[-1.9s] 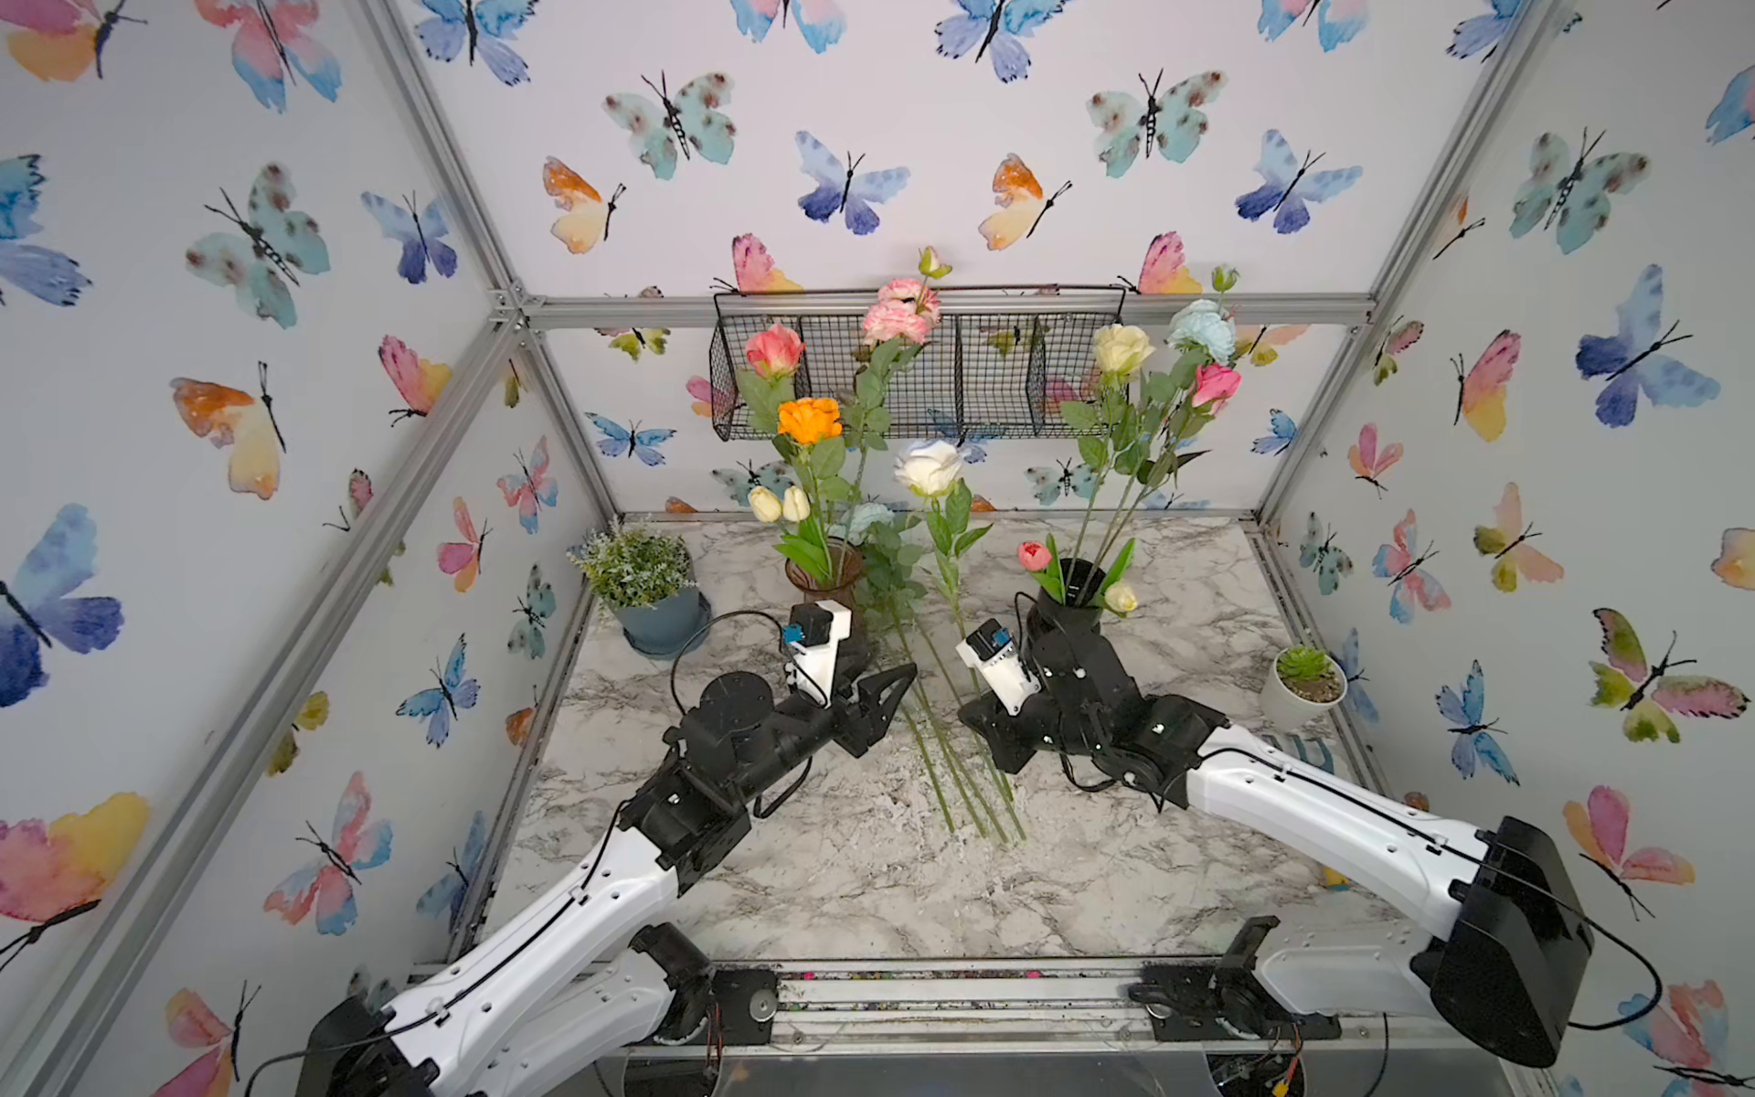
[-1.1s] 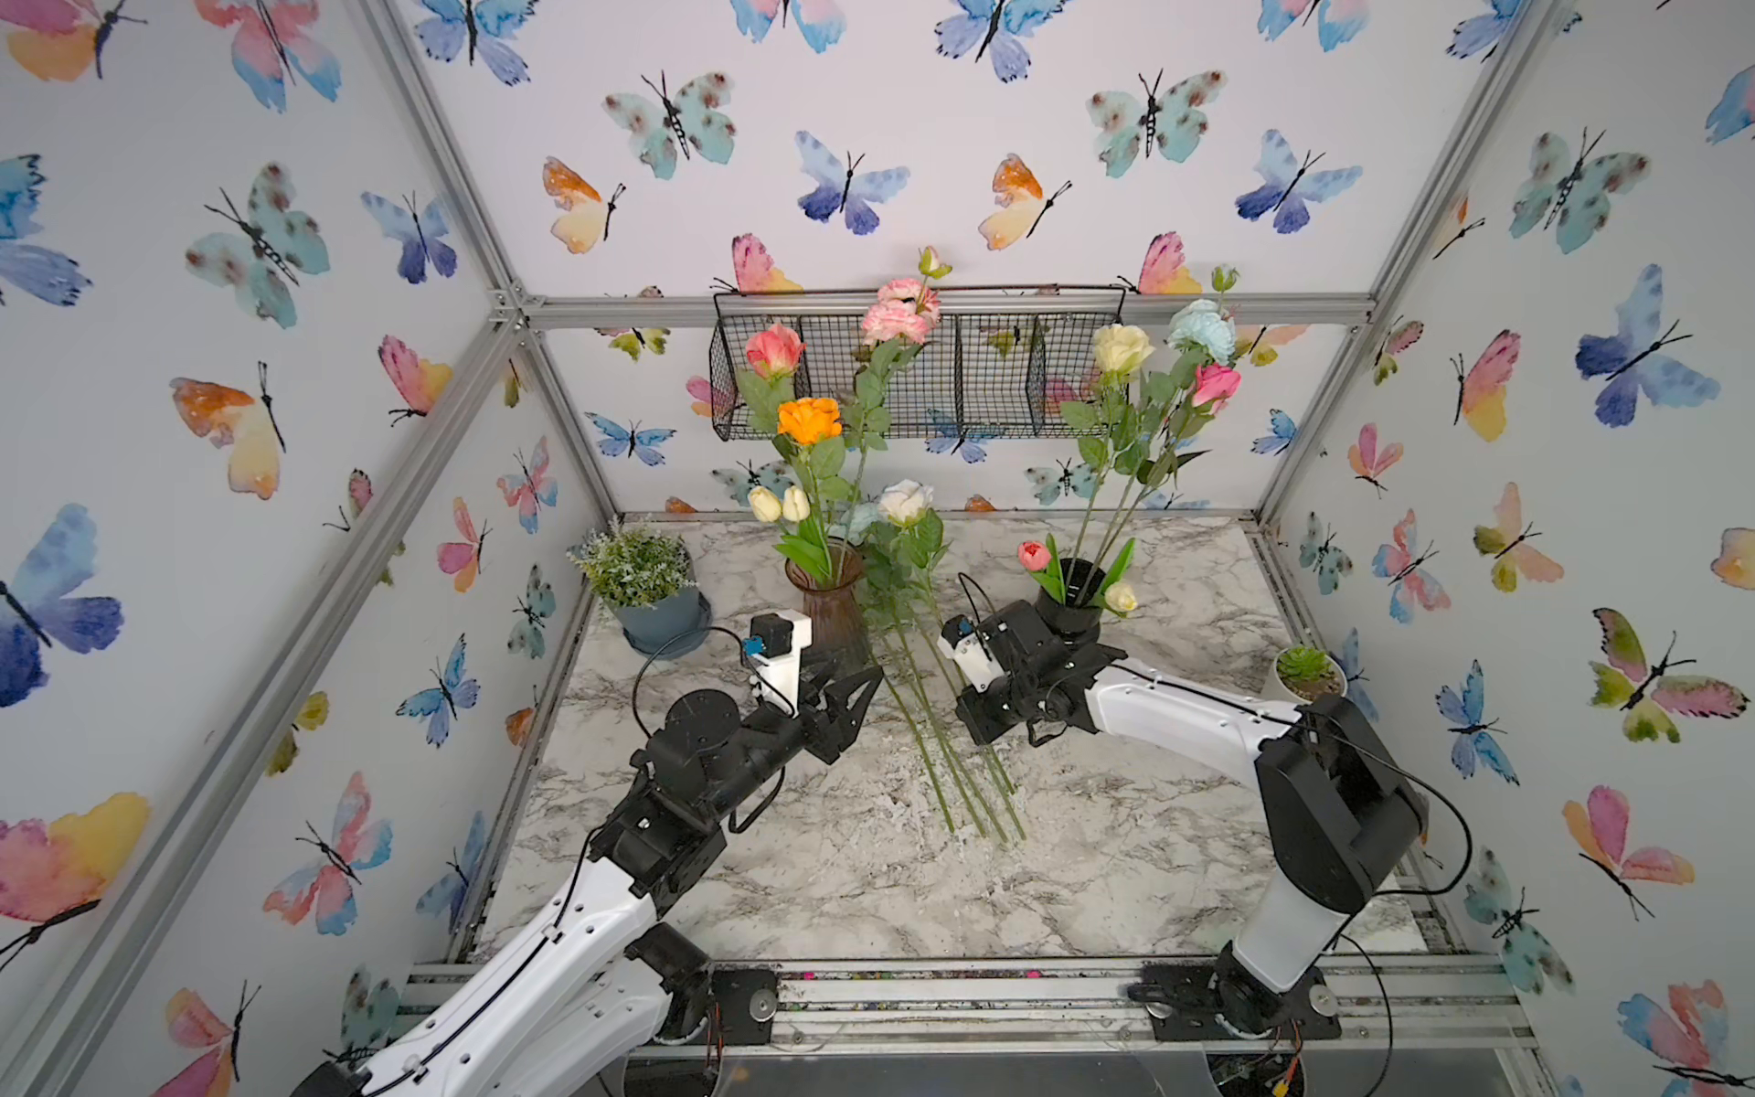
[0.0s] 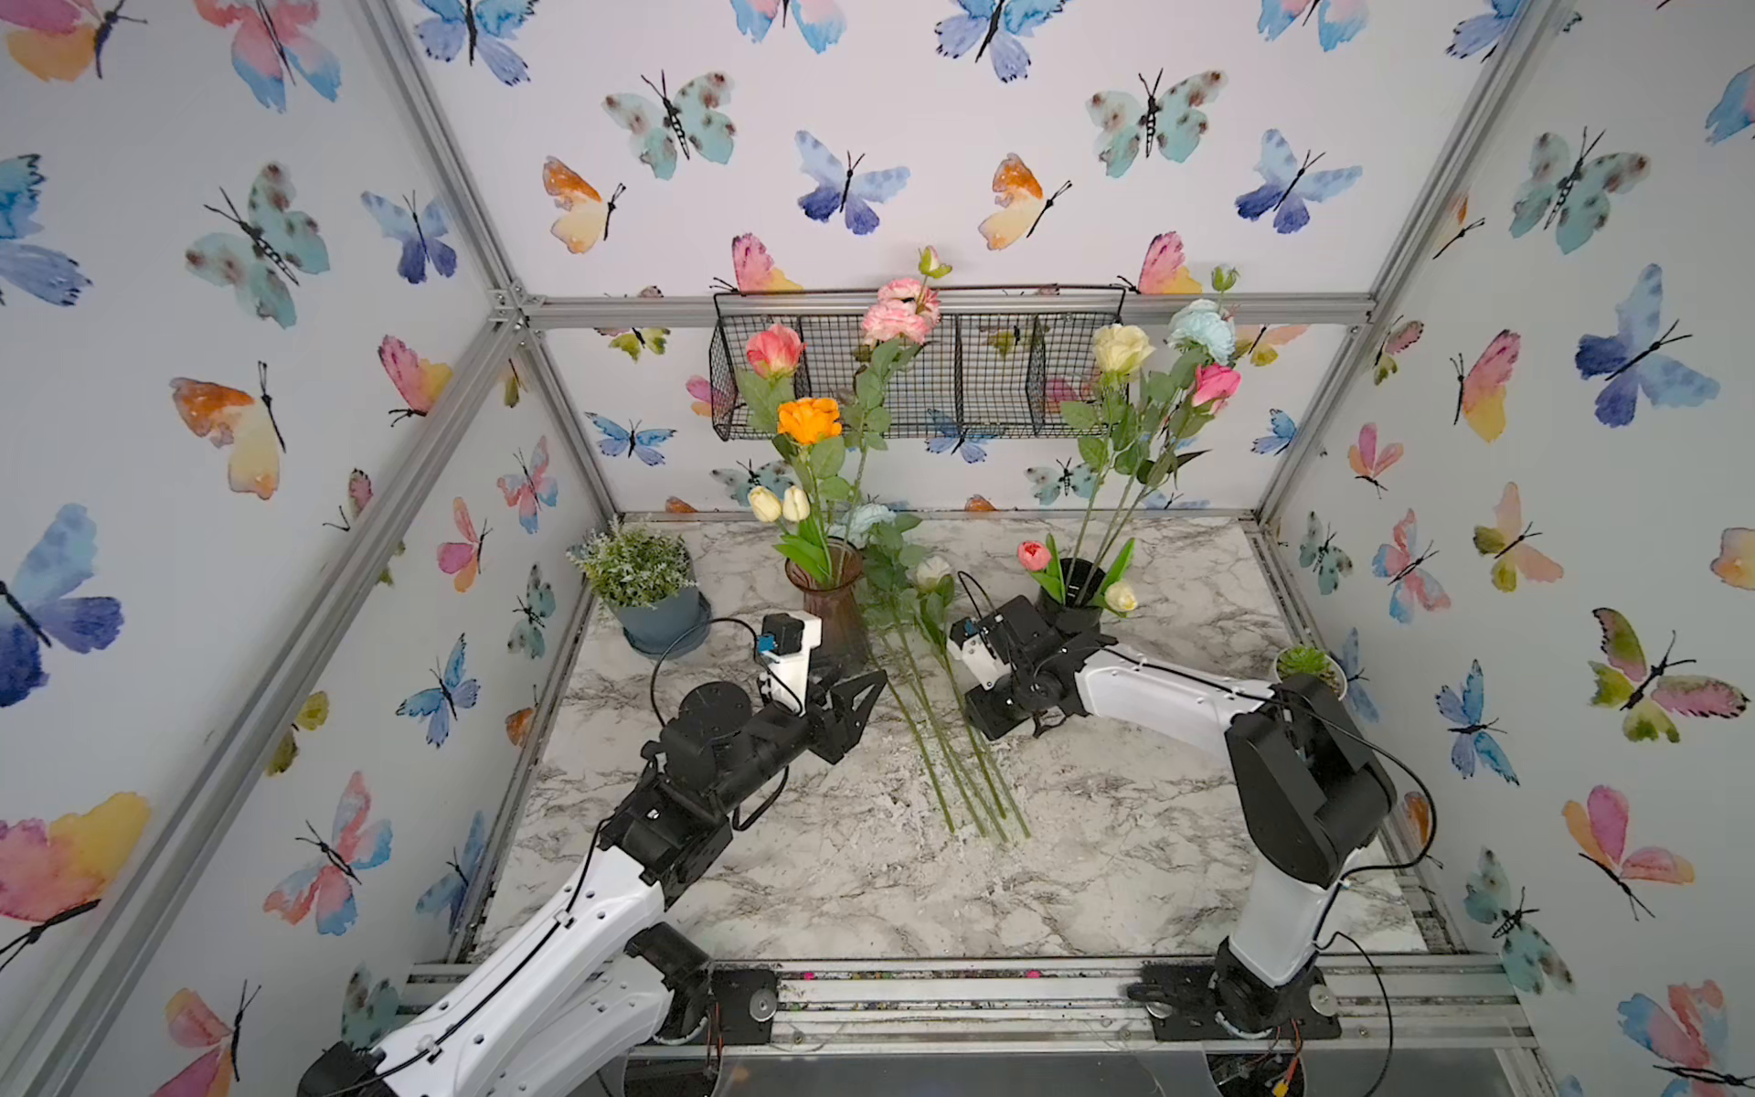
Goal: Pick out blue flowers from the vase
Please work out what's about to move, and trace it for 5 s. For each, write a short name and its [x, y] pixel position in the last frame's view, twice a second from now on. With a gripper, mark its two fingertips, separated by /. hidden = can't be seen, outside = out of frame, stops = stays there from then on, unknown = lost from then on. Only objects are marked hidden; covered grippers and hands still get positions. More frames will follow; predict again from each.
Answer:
robot's right gripper: [969, 719]/[985, 709] [1027, 670]/[1051, 655] [1143, 497]/[1176, 492] [1141, 510]/[1170, 509] [1160, 523]/[1191, 523] [1149, 522]/[1173, 520] [1104, 468]/[1129, 464] [1105, 479]/[1133, 477] [1115, 479]/[1143, 477] [1109, 497]/[1134, 495] [1102, 497]/[1121, 496]

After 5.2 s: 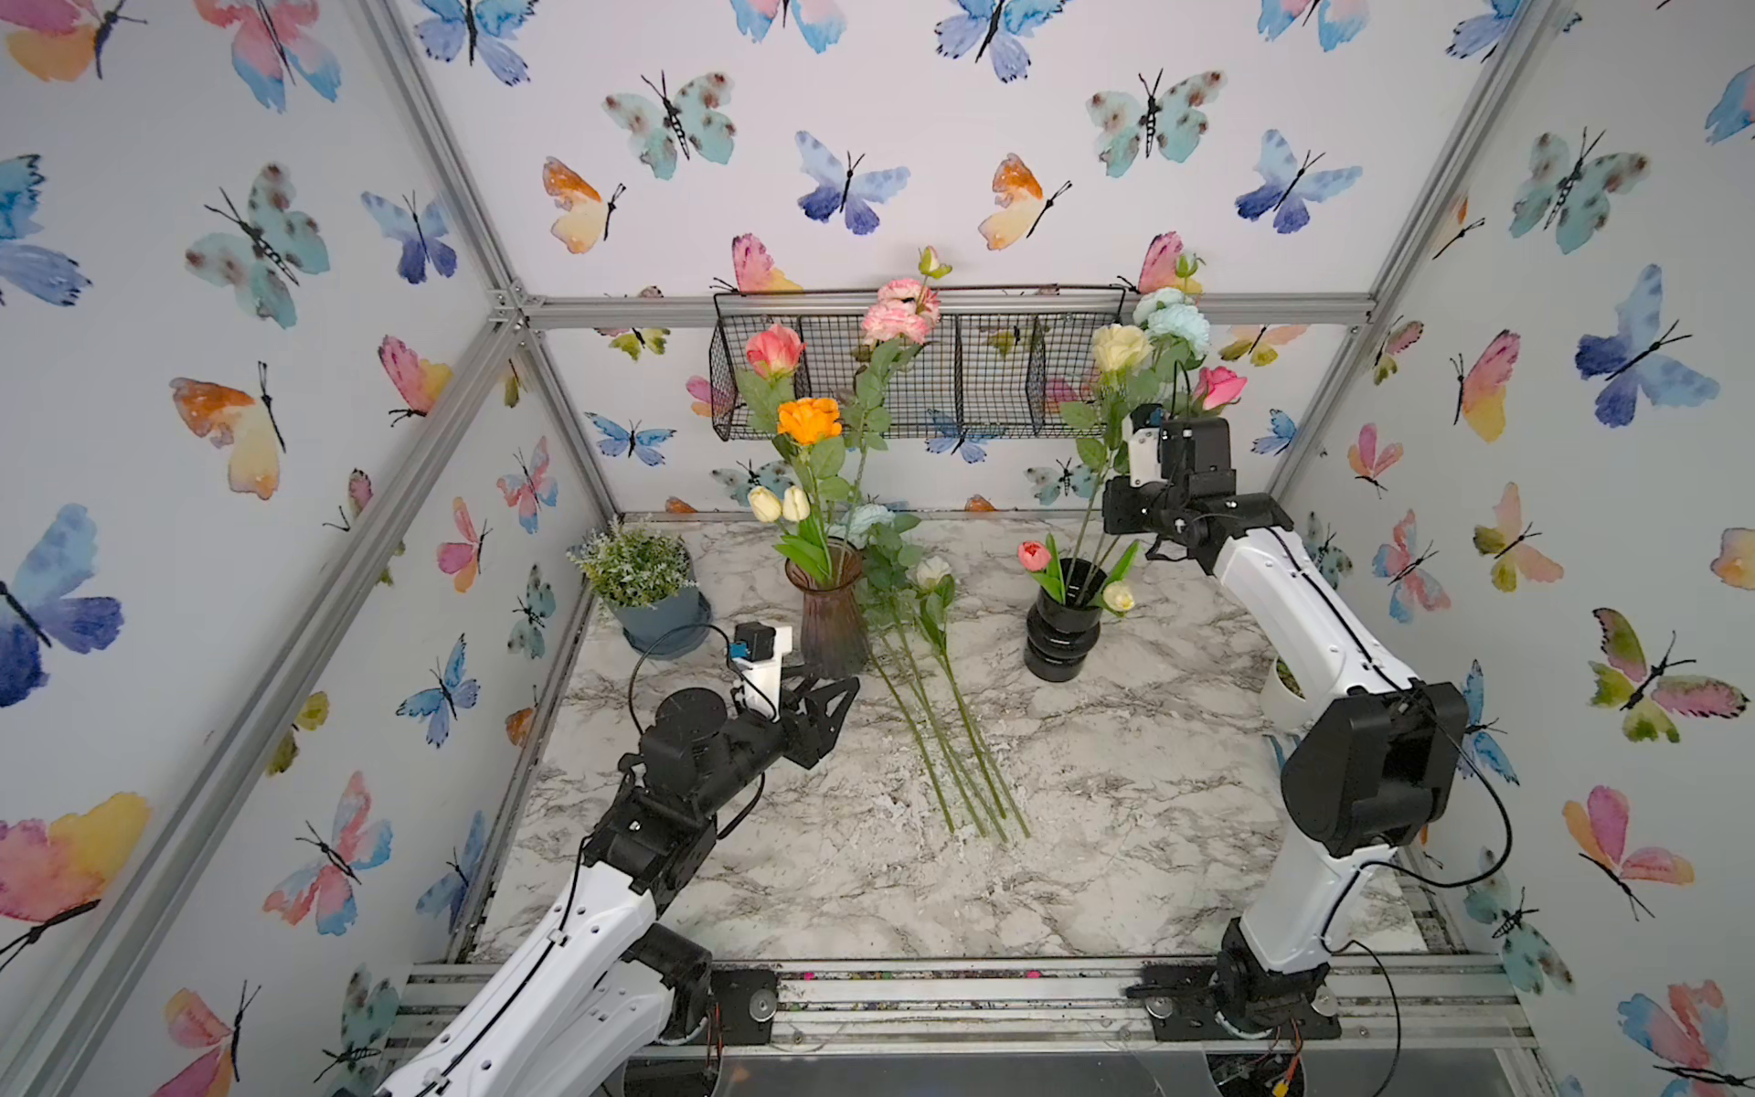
light blue flower with leafy stem: [1141, 425] [1130, 392] [1168, 307] [1154, 296] [1141, 284] [1039, 363] [949, 476] [912, 526] [906, 529] [898, 526] [893, 520]
robot's left gripper: [822, 668]/[856, 682] [823, 671]/[857, 685] [827, 672]/[860, 686] [845, 668]/[877, 686] [855, 664]/[887, 684] [892, 678]/[924, 705] [913, 674]/[945, 699] [924, 677]/[940, 690] [933, 683]/[935, 685] [926, 684]/[928, 685] [927, 667]/[929, 669]
robot's right gripper: [1104, 497]/[1115, 496] [1112, 485]/[1115, 485] [1134, 411]/[1137, 410] [1142, 348]/[1145, 347] [1129, 381]/[1131, 379] [979, 553]/[981, 551] [932, 623]/[934, 621] [911, 629]/[913, 628] [914, 633]/[917, 630] [940, 664]/[962, 643] [931, 726]/[950, 707]

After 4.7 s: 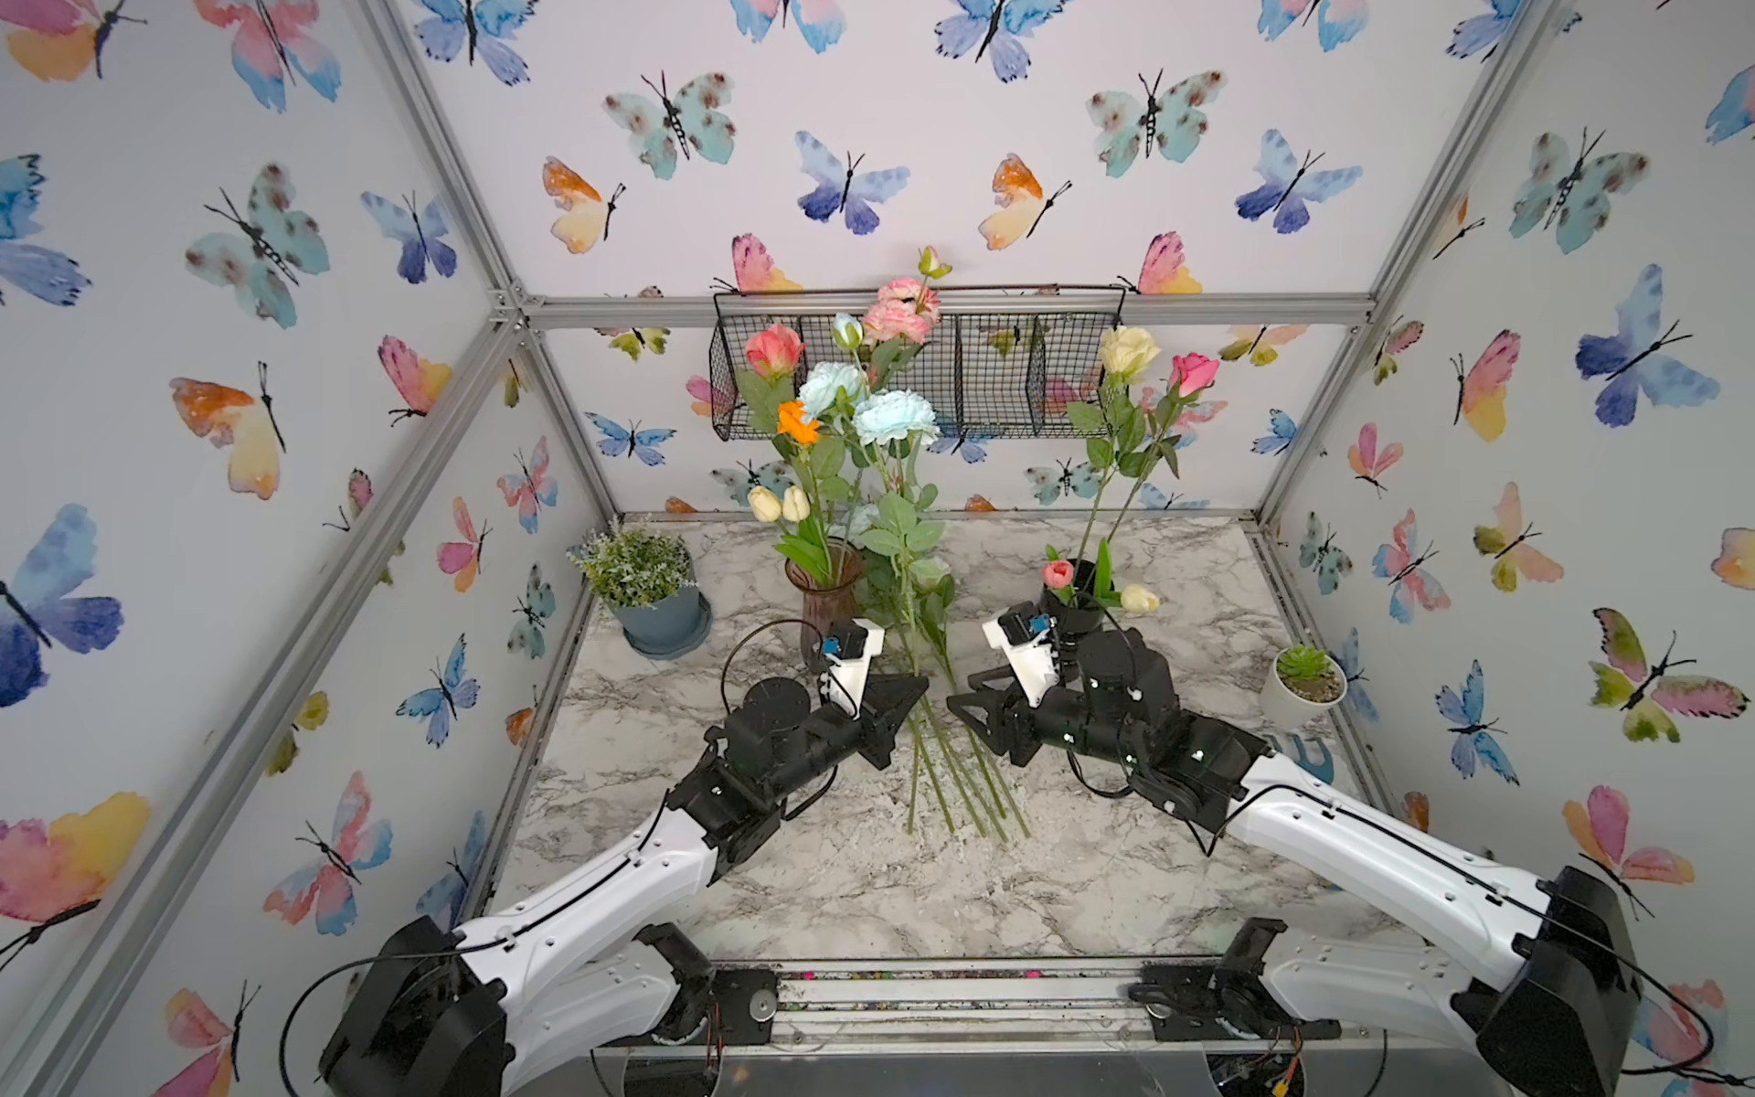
light blue flower with leafy stem: [897, 524] [891, 518] [888, 511] [909, 501] [939, 548] [964, 596] [955, 590] [947, 594] [974, 622] [997, 643] [998, 644]
robot's left gripper: [923, 679]/[924, 680] [928, 668]/[929, 669] [926, 667]/[928, 668] [910, 662]/[935, 676] [875, 657]/[906, 671] [854, 650]/[886, 664] [815, 665]/[848, 676] [796, 667]/[830, 677] [795, 672]/[829, 681] [791, 672]/[826, 680] [747, 677]/[800, 674]
robot's right gripper: [947, 704]/[967, 684] [925, 718]/[943, 701] [914, 709]/[915, 708] [922, 705]/[924, 703] [978, 721]/[980, 720] [1009, 773]/[1011, 772] [1011, 727]/[1013, 727] [1003, 709]/[1005, 708] [1002, 719]/[1005, 718] [1006, 736]/[1021, 730] [1026, 727]/[1062, 714]

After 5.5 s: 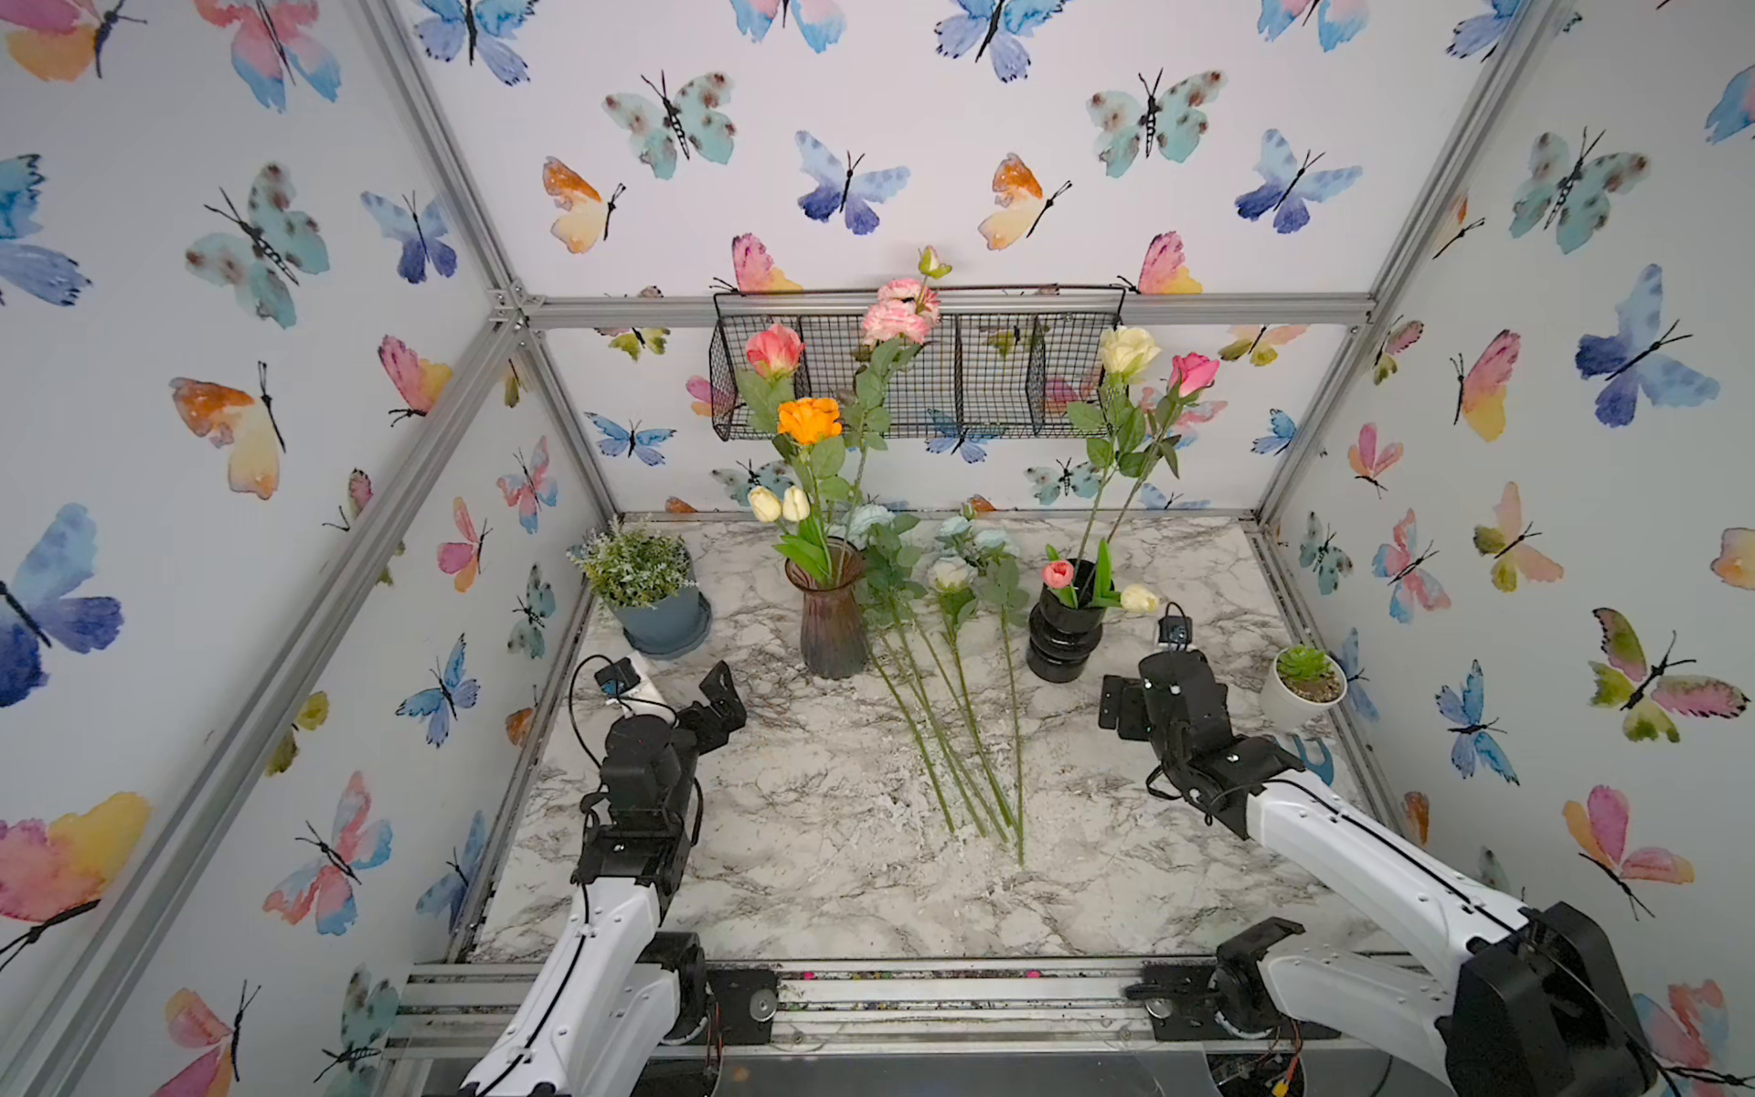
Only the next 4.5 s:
robot's right gripper: [1115, 681]/[1189, 687] [1171, 686]/[1245, 700] [1153, 674]/[1224, 682] [1154, 669]/[1225, 676] [1155, 659]/[1225, 666] [1150, 673]/[1221, 677] [1151, 659]/[1221, 664] [1147, 660]/[1215, 663] [1152, 672]/[1220, 675] [1162, 666]/[1231, 674]

